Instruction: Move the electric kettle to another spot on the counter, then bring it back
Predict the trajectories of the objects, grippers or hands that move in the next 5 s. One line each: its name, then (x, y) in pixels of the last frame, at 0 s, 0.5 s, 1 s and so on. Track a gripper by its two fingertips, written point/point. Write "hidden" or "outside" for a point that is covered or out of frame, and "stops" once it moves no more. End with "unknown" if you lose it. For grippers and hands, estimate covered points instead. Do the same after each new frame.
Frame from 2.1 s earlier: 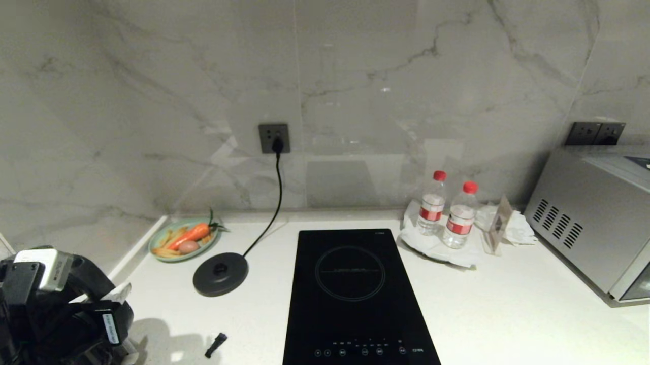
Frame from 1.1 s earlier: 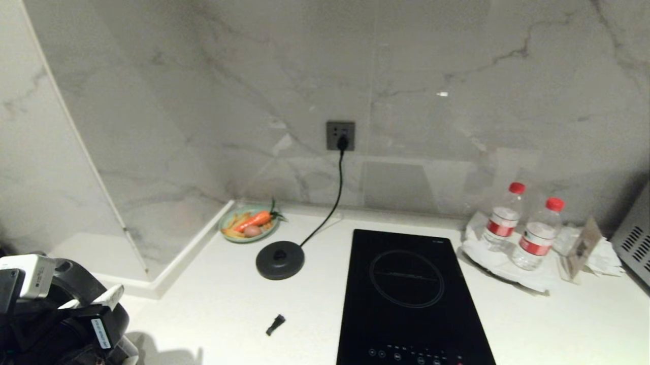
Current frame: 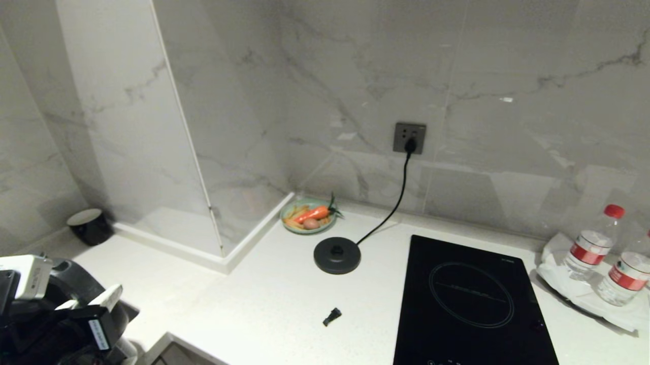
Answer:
black electric kettle: (54, 320) (51, 320) (48, 320) (45, 320) (44, 319) (43, 319) (45, 316) (48, 315) (55, 308) (65, 289) (75, 271)
robot's left gripper: (100, 288)/(116, 286) (97, 289)/(113, 286) (90, 289)/(106, 286) (82, 290)/(99, 287) (83, 289)/(99, 286) (83, 289)/(100, 286) (83, 288)/(99, 285) (83, 287)/(100, 284) (91, 278)/(107, 275) (130, 250)/(144, 249) (132, 225)/(144, 222)

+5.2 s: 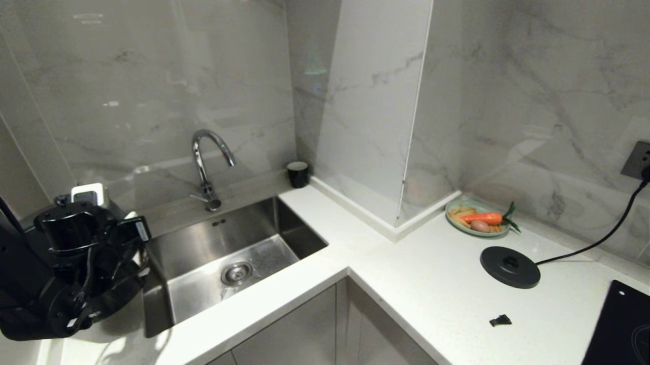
black electric kettle: (79, 264) (76, 277) (77, 284) stops
robot's left gripper: (116, 221)/(128, 218) (111, 239)/(123, 237) (118, 258)/(130, 256) (116, 265)/(137, 261) (110, 272)/(152, 264) (104, 285)/(156, 274) (92, 293)/(151, 279) (98, 277)/(146, 265) (115, 266)/(117, 265) (88, 275)/(91, 275) outside/(2, 298)

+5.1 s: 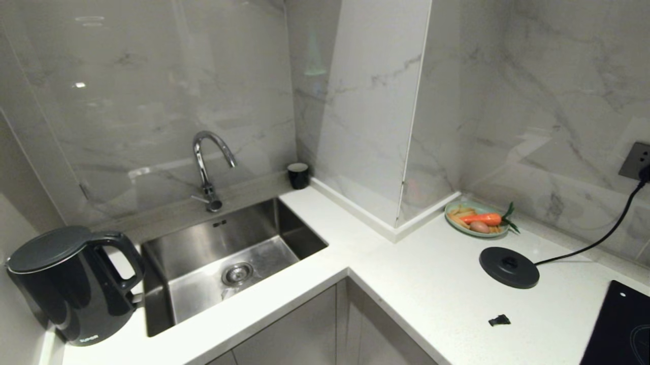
black electric kettle: (75, 285) (75, 285) (75, 285) (75, 285) (75, 285) (72, 286) (22, 316) hidden hidden hidden hidden

